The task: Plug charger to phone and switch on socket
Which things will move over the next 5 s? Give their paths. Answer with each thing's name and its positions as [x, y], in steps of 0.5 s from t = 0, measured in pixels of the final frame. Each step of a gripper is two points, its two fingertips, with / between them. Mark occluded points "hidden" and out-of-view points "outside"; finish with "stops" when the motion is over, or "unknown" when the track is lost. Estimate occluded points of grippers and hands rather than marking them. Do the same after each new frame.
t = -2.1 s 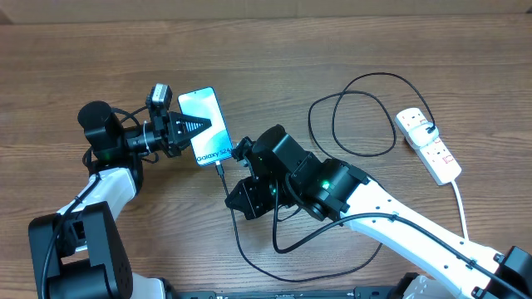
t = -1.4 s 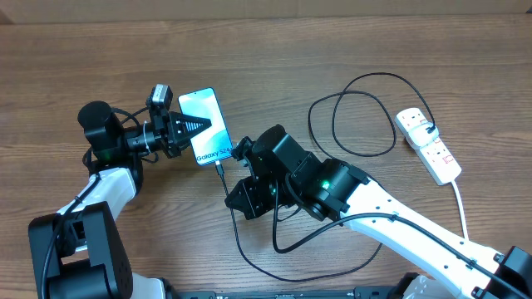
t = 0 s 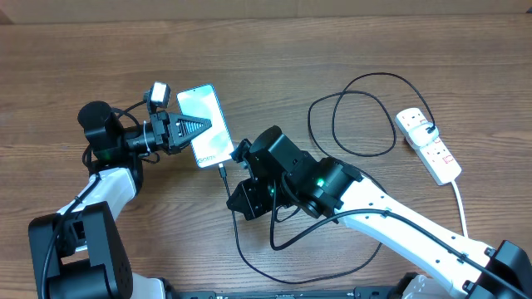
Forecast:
robot's right gripper: [232, 204]/[232, 204] [230, 203]/[230, 203] [230, 203]/[230, 203] [229, 204]/[230, 204] [229, 204]/[229, 204] [231, 200]/[231, 200] [226, 197]/[226, 197] [233, 187]/[233, 187] [227, 175]/[227, 175] [234, 176]/[242, 173] [225, 195]/[249, 183]

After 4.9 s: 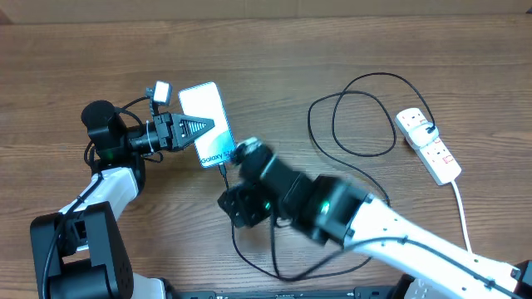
Galaxy smartphone: [208, 125] [207, 124] [204, 120] [209, 115] [251, 124] [245, 148] [240, 167] [238, 174] [234, 179] stops
robot's left gripper: [213, 123]/[213, 123] [213, 123]/[213, 123] [210, 119]/[210, 119] [216, 116]/[216, 116] [260, 124]/[260, 124] [251, 146]/[251, 146] [240, 169]/[241, 169] [241, 175]/[242, 175] [232, 181]/[241, 179] [221, 183]/[238, 178] [197, 179]/[229, 171]
robot's right gripper: [225, 200]/[252, 185] [229, 183]/[243, 177] [223, 173]/[223, 173] [223, 170]/[230, 167] [282, 177]/[330, 156] [342, 180]/[393, 164] [305, 174]/[357, 159] [299, 173]/[351, 158] [297, 170]/[348, 155] [289, 170]/[340, 154] [269, 165]/[315, 150]

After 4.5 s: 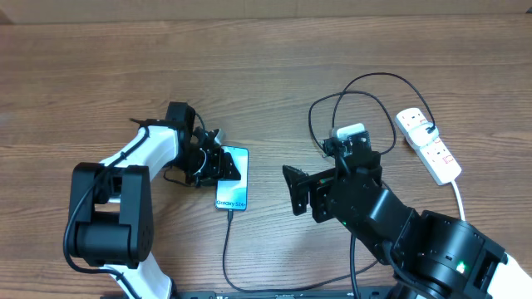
robot's left gripper: [221, 183]/[238, 178] [197, 179]/[229, 171] [134, 164]/[181, 152] [112, 201]/[163, 188] [112, 201]/[163, 188] [112, 201]/[163, 188] [112, 201]/[163, 188] [112, 201]/[163, 188] [112, 202]/[163, 188] [112, 202]/[163, 188] [99, 215]/[150, 198]
robot's right gripper: [289, 170]/[340, 154] [269, 165]/[315, 150] [346, 155]/[346, 155] [451, 140]/[451, 140] [445, 143]/[445, 143] [442, 139]/[442, 139] [438, 140]/[438, 140] [434, 143]/[434, 143] [453, 124]/[453, 124] outside [500, 169]/[500, 169]

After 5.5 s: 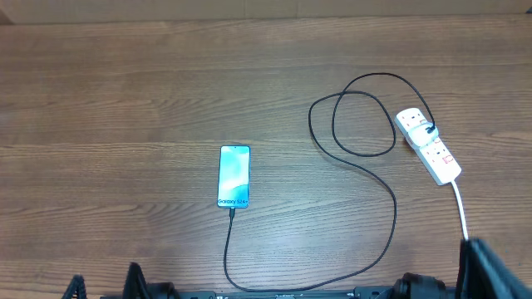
robot's left gripper: [79, 275]/[133, 262] [99, 293]/[148, 276] [100, 293]/[149, 276] [100, 293]/[149, 276] [100, 293]/[150, 276] [100, 293]/[150, 276] [100, 293]/[150, 276] [100, 293]/[150, 276] [100, 293]/[149, 276] [113, 226]/[160, 215] [139, 176]/[183, 175]
robot's right gripper: [478, 234]/[479, 234] outside outside [424, 209]/[489, 181] [372, 172]/[414, 158] [369, 172]/[409, 164] stops

